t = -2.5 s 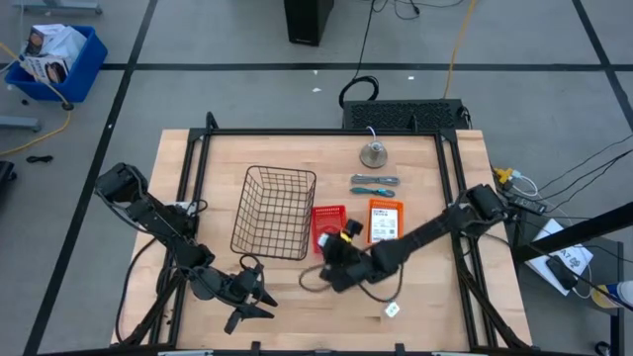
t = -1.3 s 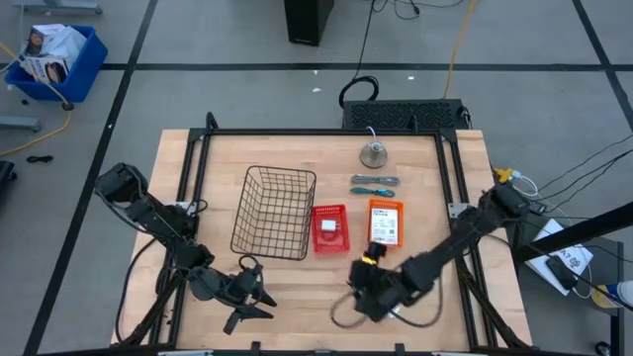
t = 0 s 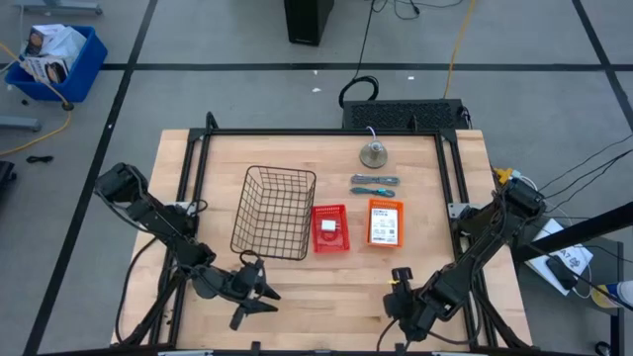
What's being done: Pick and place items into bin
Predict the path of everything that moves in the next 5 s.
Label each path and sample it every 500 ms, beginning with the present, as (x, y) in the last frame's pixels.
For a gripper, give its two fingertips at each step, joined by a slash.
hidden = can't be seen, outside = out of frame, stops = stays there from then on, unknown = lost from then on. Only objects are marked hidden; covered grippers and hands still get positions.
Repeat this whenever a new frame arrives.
white die with green dots: hidden hidden (382, 309) (356, 282) (337, 243) (334, 229) stops
robot's left gripper: (280, 300)/(277, 310) (280, 300)/(277, 310) (280, 300)/(277, 310) (280, 300)/(277, 310) (280, 301)/(277, 311) (279, 302)/(276, 312) (287, 290)/(284, 300) (303, 254)/(303, 264) (309, 241)/(309, 251) stops
robot's right gripper: (393, 317)/(390, 301) (393, 322)/(390, 306) (390, 318)/(388, 309) (356, 289)/(356, 281) (336, 246)/(338, 237) (330, 232)/(333, 223) (324, 219)/(328, 209) (345, 168)/(350, 160) (358, 176)/(360, 168) (356, 188)/(358, 178) (356, 197)/(358, 187)

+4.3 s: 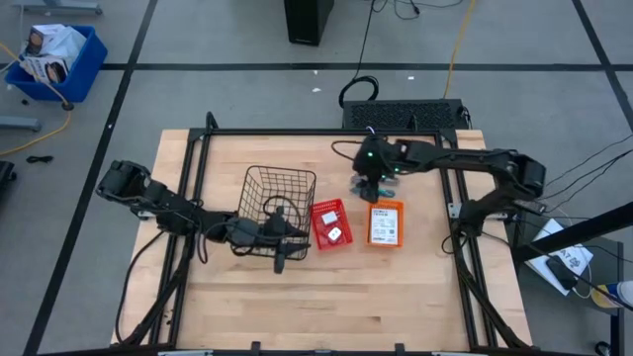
teal hand tool: (373, 192) (373, 192) (373, 192) (372, 192) (367, 189) hidden (300, 202) (293, 210) (281, 236) (272, 240) (271, 240)
robot's left gripper: (309, 236)/(310, 245) (309, 237)/(309, 246) (309, 237)/(309, 246) (309, 237)/(309, 246) (309, 237)/(310, 246) (292, 225)/(292, 235) (272, 211)/(273, 221) stops
robot's right gripper: (356, 184)/(359, 174) (356, 195)/(357, 185) (358, 195)/(360, 186) (361, 193)/(362, 188) (356, 187)/(356, 187) (336, 178)/(337, 177) (303, 190)/(303, 190) (290, 204)/(290, 204) (282, 215)/(281, 202) (313, 179)/(316, 165) (343, 164)/(347, 151)

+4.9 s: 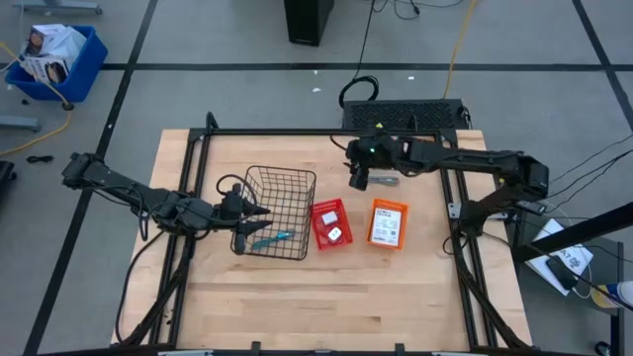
grey utility knife: (375, 180) (375, 180) (375, 180) (372, 178) (345, 176) (309, 188) (289, 213) (283, 221) stops
robot's left gripper: (271, 212)/(272, 222) (270, 212)/(271, 222) (270, 214)/(271, 224) (270, 214)/(271, 224) (270, 214)/(271, 224) (270, 213)/(271, 223) (271, 213)/(272, 223) (270, 212)/(272, 222) (261, 214)/(261, 224) (246, 218)/(245, 228) (238, 222)/(236, 233)
robot's right gripper: (342, 161)/(346, 149) (351, 173)/(353, 162) (359, 183)/(361, 173) (360, 179)/(361, 174) (341, 167)/(342, 167) (303, 177)/(303, 177) (285, 206)/(285, 203) (285, 207)/(287, 190) (314, 224)/(315, 205) (355, 232)/(354, 215) (386, 230)/(382, 212)

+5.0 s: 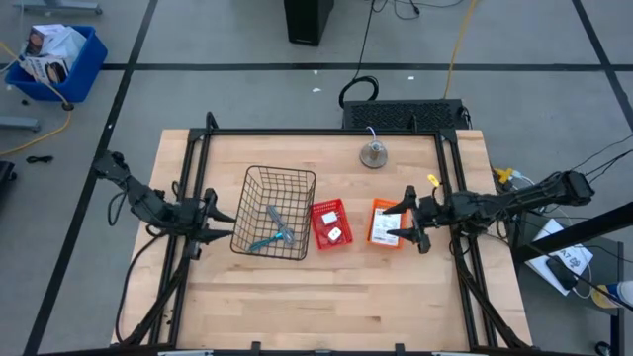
robot's left gripper: (238, 222)/(236, 233) (241, 218)/(239, 228) (245, 212)/(245, 222) stops

